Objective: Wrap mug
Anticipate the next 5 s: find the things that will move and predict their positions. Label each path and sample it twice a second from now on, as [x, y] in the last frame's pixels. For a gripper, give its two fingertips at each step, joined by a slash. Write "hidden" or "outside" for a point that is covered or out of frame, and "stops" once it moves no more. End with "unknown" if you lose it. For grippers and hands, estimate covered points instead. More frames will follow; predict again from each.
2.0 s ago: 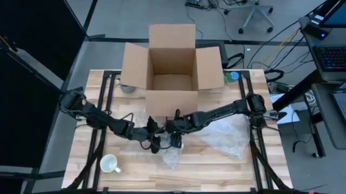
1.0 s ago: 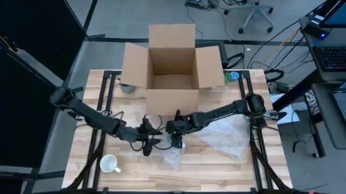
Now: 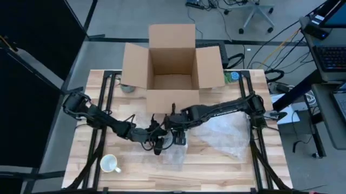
left gripper: [168, 140]/[167, 134] [166, 139]/[165, 133] [163, 138]/[162, 133] [161, 138]/[160, 133] [156, 140]/[154, 133] [152, 138]/[151, 132] [156, 139]/[153, 133] [155, 140]/[153, 136] [154, 141]/[153, 139] stops

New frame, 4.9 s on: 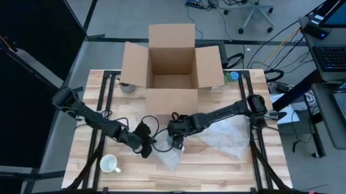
left gripper: [157, 142]/[156, 140] [155, 141]/[154, 138] [153, 140]/[152, 136] [155, 140]/[154, 135] [164, 140]/[164, 134] [174, 140]/[173, 134] [177, 140]/[176, 134] stops
right gripper: [169, 136]/[169, 134] [168, 136]/[168, 134] [168, 136]/[168, 134] [169, 136]/[169, 134] [171, 137]/[171, 134] [173, 137]/[173, 133] [176, 137]/[176, 133] [178, 138]/[178, 132] [180, 137]/[180, 132] [179, 136]/[179, 133] [175, 138]/[175, 135]

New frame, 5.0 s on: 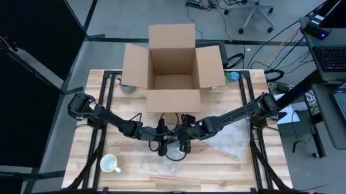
left gripper: [176, 141]/[176, 134] [176, 140]/[176, 134] [175, 140]/[175, 133] [174, 140]/[174, 133] [174, 140]/[174, 133] [174, 140]/[174, 133] [174, 140]/[174, 133] [173, 140]/[173, 133] [172, 138]/[172, 131] [165, 143]/[164, 136] [166, 142]/[164, 136]
right gripper: [175, 138]/[175, 135] [173, 139]/[173, 136] [171, 139]/[171, 137] [172, 140]/[172, 136] [175, 140]/[174, 136] [173, 145]/[173, 139] [170, 143]/[170, 139] [171, 142]/[171, 138] [172, 142]/[172, 138] [167, 137]/[167, 135] [165, 137]/[165, 135]

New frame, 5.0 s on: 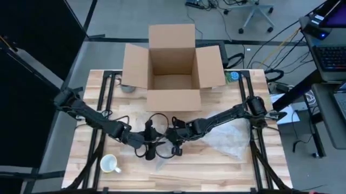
left gripper: [166, 142]/[164, 136] [168, 145]/[166, 138] [169, 144]/[167, 138] [170, 144]/[167, 137] [170, 144]/[168, 137] [170, 144]/[168, 137] [171, 143]/[169, 136] stops
right gripper: [165, 137]/[165, 135] [163, 138]/[163, 136] [166, 138]/[166, 134] [169, 137]/[169, 132] [167, 140]/[167, 135] [163, 143]/[163, 138] [164, 142]/[164, 138] [167, 140]/[167, 137] [171, 139]/[171, 135] [175, 138]/[175, 134] [179, 137]/[179, 133]

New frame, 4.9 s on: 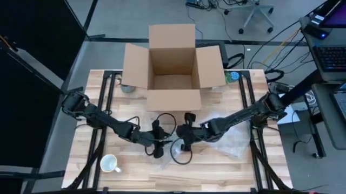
left gripper: [173, 141]/[171, 135] [173, 141]/[171, 135] [173, 141]/[171, 135] [173, 141]/[171, 135] [171, 142]/[170, 136] [173, 144]/[172, 138] [176, 146]/[176, 140] stops
right gripper: [178, 137]/[178, 133] [185, 136]/[185, 131] [190, 138]/[190, 133] [183, 136]/[183, 132] [179, 138]/[179, 136] [182, 142]/[182, 140] [187, 146]/[187, 143] [184, 144]/[185, 142] [178, 145]/[178, 143] [172, 146]/[172, 143] [169, 147]/[169, 144]

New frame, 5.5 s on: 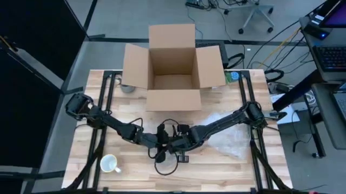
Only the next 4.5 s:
left gripper: [176, 145]/[176, 140] [176, 145]/[176, 140] [176, 145]/[176, 140] [172, 144]/[171, 139] [164, 143]/[162, 137] [157, 141]/[155, 137] [155, 142]/[154, 138] [156, 143]/[155, 138] [154, 140]/[153, 136] [152, 132]/[151, 127]
right gripper: [166, 147]/[166, 144] [167, 147]/[167, 144] [167, 147]/[167, 144] [174, 154]/[175, 151] [186, 167]/[187, 163] [193, 177]/[195, 171] [183, 173]/[188, 165] [177, 163]/[184, 157] [181, 163]/[186, 158] [183, 166]/[188, 160]

